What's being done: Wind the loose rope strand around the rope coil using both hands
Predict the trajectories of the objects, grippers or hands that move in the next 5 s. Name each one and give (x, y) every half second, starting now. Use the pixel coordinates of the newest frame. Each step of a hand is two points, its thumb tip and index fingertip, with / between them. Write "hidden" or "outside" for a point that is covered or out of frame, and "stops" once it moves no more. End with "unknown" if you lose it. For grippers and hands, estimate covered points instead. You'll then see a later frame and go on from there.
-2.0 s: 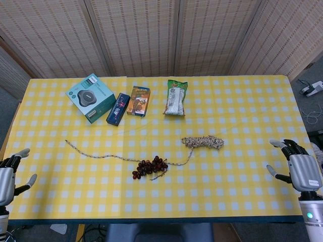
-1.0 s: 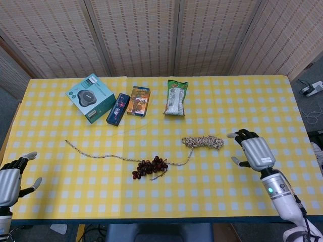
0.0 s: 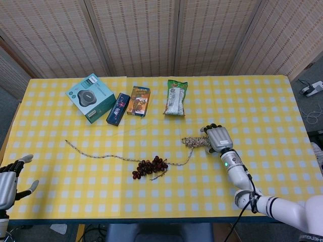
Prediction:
beige speckled rope coil with loose strand: (197, 143) (197, 143) (195, 144) (199, 134) (203, 130) (204, 130) (206, 131) (207, 132) stops
left robot hand: (37, 181)/(32, 156) (38, 181)/(33, 156) (38, 181)/(33, 156) (44, 168)/(41, 143) (62, 160)/(65, 140) (79, 159)/(83, 145) (92, 160)/(94, 149) (96, 158)/(97, 151) (95, 157)/(97, 152) stops
right robot hand: (206, 149)/(201, 131) (204, 149)/(200, 135) (202, 148)/(199, 136) (205, 138)/(204, 126) (209, 134)/(208, 122) (210, 135)/(210, 123) (211, 136)/(211, 124) (212, 137)/(212, 125) stops

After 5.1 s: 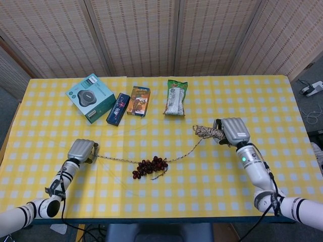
beige speckled rope coil with loose strand: (209, 134) (212, 127) (211, 118) (186, 114) (149, 120) (127, 129) (118, 138) (122, 142) (134, 137) (144, 125) (150, 116)
left robot hand: (95, 157)/(96, 154) (89, 148)/(89, 144) (84, 131)/(83, 128) (90, 124)/(88, 120) (101, 119)/(99, 116) (116, 114)/(115, 110) (120, 103)/(119, 100) (104, 98)/(103, 94) (89, 104)/(87, 101) (77, 116)/(76, 113) (72, 124)/(71, 121)
right robot hand: (214, 139)/(214, 127) (217, 132)/(218, 120) (217, 124)/(218, 112) (189, 120)/(190, 107) (156, 125)/(155, 112) (133, 133)/(132, 121) (125, 143)/(122, 130) (128, 147)/(125, 134) (139, 142)/(137, 128) (149, 132)/(149, 117) (154, 124)/(155, 107)

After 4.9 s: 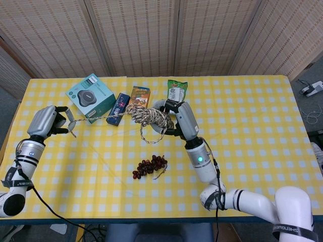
beige speckled rope coil with loose strand: (149, 117) (155, 110) (156, 107) (150, 109) (138, 114) (128, 120) (115, 128) (108, 135) (110, 140) (118, 139) (127, 130)
left robot hand: (74, 123)/(73, 119) (67, 129)/(66, 126) (63, 128)/(62, 124) (71, 121)/(70, 118) (97, 119)/(96, 115) (112, 109)/(110, 105) (116, 98)/(114, 94) (118, 95)/(116, 91) (113, 93)/(112, 89) (106, 99)/(105, 95) (102, 116)/(101, 113)
right robot hand: (152, 126)/(153, 108) (159, 118)/(162, 102) (158, 115)/(163, 99) (153, 117)/(156, 101) (144, 123)/(143, 107) (134, 128)/(132, 112) (122, 135)/(118, 119) (116, 142)/(110, 126) (115, 147)/(112, 132) (122, 145)/(122, 129) (129, 139)/(131, 122)

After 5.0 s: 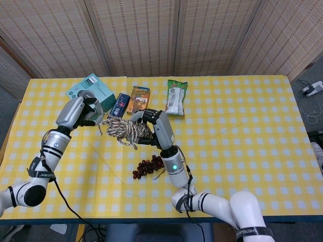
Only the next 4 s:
beige speckled rope coil with loose strand: (127, 130) (138, 120) (143, 114) (146, 110) (146, 110) (145, 113) (149, 113) (158, 118) (172, 120)
left robot hand: (102, 116)/(101, 113) (88, 122)/(87, 119) (81, 127)/(80, 124) (79, 131)/(78, 128) (77, 135)/(76, 131) (78, 134)/(77, 128) (79, 134)/(81, 115) (68, 135)/(66, 108) (46, 147)/(43, 122)
right robot hand: (129, 139)/(131, 122) (140, 129)/(142, 112) (146, 123)/(148, 106) (148, 119)/(152, 104) (148, 119)/(152, 104) (147, 121)/(151, 106) (151, 121)/(154, 107) (160, 126)/(161, 110) (175, 128)/(176, 113)

